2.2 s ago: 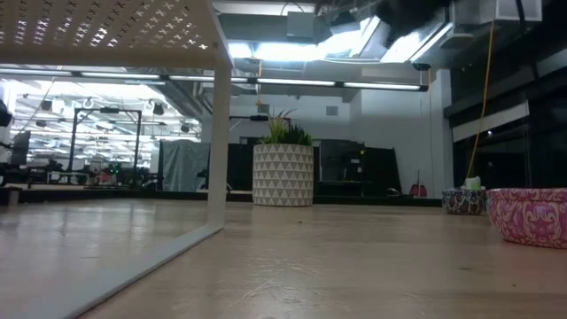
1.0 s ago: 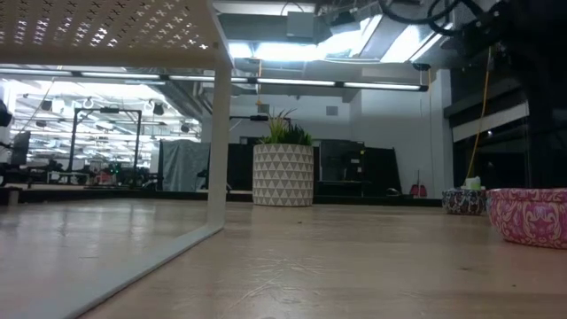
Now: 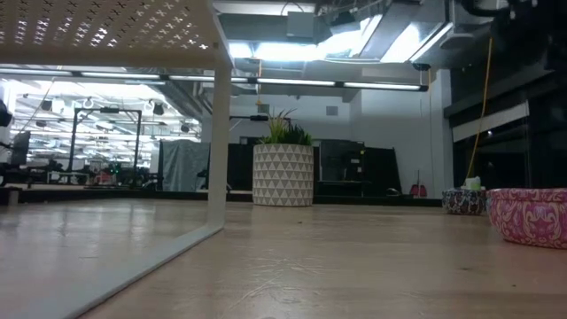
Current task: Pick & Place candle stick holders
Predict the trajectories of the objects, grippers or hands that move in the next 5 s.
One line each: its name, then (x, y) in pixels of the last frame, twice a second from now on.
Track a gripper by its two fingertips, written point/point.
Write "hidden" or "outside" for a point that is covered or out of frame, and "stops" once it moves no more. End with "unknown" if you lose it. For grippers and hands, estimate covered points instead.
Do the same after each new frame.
ribbed glass candlestick holder: hidden hidden hidden hidden (549, 90) (498, 80) (420, 90) (346, 119) (305, 137) (294, 155) (292, 167)
robot's left gripper: (151, 1)/outside (151, 1)/outside (151, 1)/outside (151, 1)/outside (151, 1)/outside (151, 1)/outside (151, 0)/outside outside outside (183, 57)/(177, 45) (199, 83)/(191, 63)
robot's right gripper: outside outside outside outside outside (508, 31)/(507, 35) (448, 54)/(448, 56) (363, 95)/(362, 96) (323, 120)/(321, 120) (309, 134)/(307, 134) (306, 147)/(303, 146)

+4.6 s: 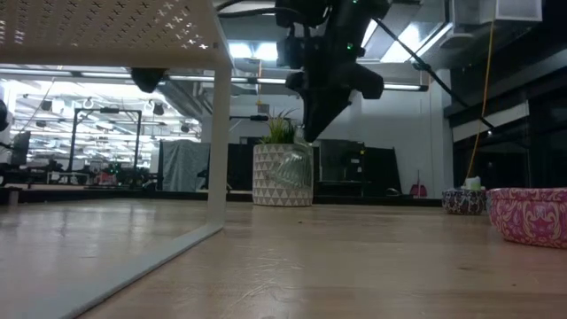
ribbed glass candlestick holder: (293, 159) (293, 169) (299, 179) (300, 183) (300, 183) (300, 183) (290, 183) (275, 182) (271, 182) stops
robot's left gripper: (189, 63)/(183, 49) (200, 85)/(192, 64) (200, 85)/(191, 64) (198, 89)/(190, 68) (198, 89)/(190, 68) (196, 93)/(188, 72) (191, 101)/(182, 82) (191, 101)/(182, 82) (201, 112)/(192, 96) (250, 116)/(245, 107) (268, 152)/(265, 150)
robot's right gripper: (308, 141)/(306, 140) (306, 147)/(302, 146) (309, 121)/(304, 122) (391, 95)/(386, 100) (377, 126)/(374, 130) (367, 133)/(365, 141) (306, 174)/(309, 177) (279, 156)/(282, 159) (261, 135)/(265, 139) (298, 117)/(299, 124) (319, 108)/(320, 116)

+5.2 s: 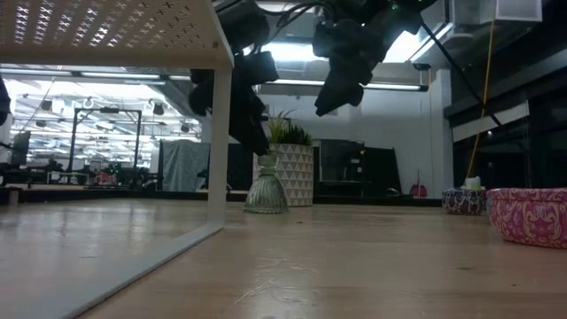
ribbed glass candlestick holder: (267, 183) (259, 181) (247, 156) (227, 101) hidden hidden hidden hidden hidden hidden hidden
robot's left gripper: (270, 158)/(264, 159) (262, 165)/(259, 167) (246, 134)/(246, 134) (219, 71)/(218, 71) (173, 32)/(172, 32) outside outside outside outside outside outside
robot's right gripper: (317, 107)/(318, 115) (317, 107)/(317, 115) (316, 107)/(317, 115) (315, 106)/(315, 114) (313, 105)/(313, 112) (308, 102)/(309, 109) (308, 102)/(309, 109) (304, 99)/(305, 107) stops

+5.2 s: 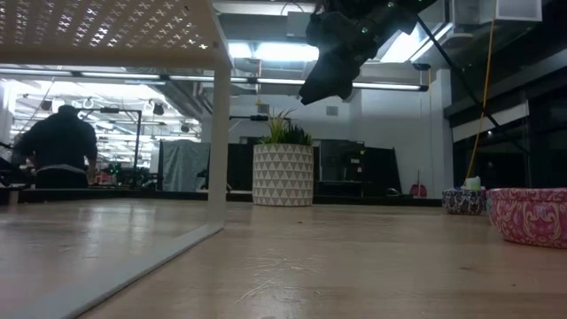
robot's right gripper: (301, 96)/(303, 104) (301, 96)/(303, 104) (301, 96)/(303, 104) (302, 94)/(302, 100) (295, 60)/(295, 60) outside outside stops

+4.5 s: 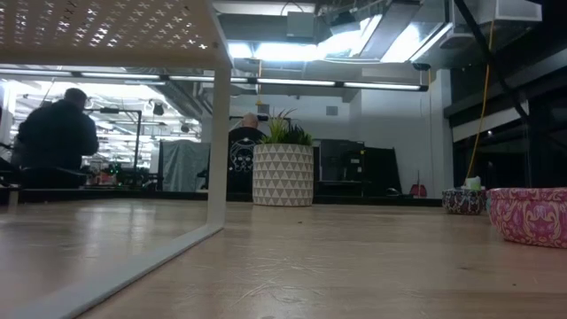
robot's right gripper: outside outside outside outside outside (441, 13)/(441, 13) (443, 13)/(443, 13) (421, 8)/(421, 8) stops

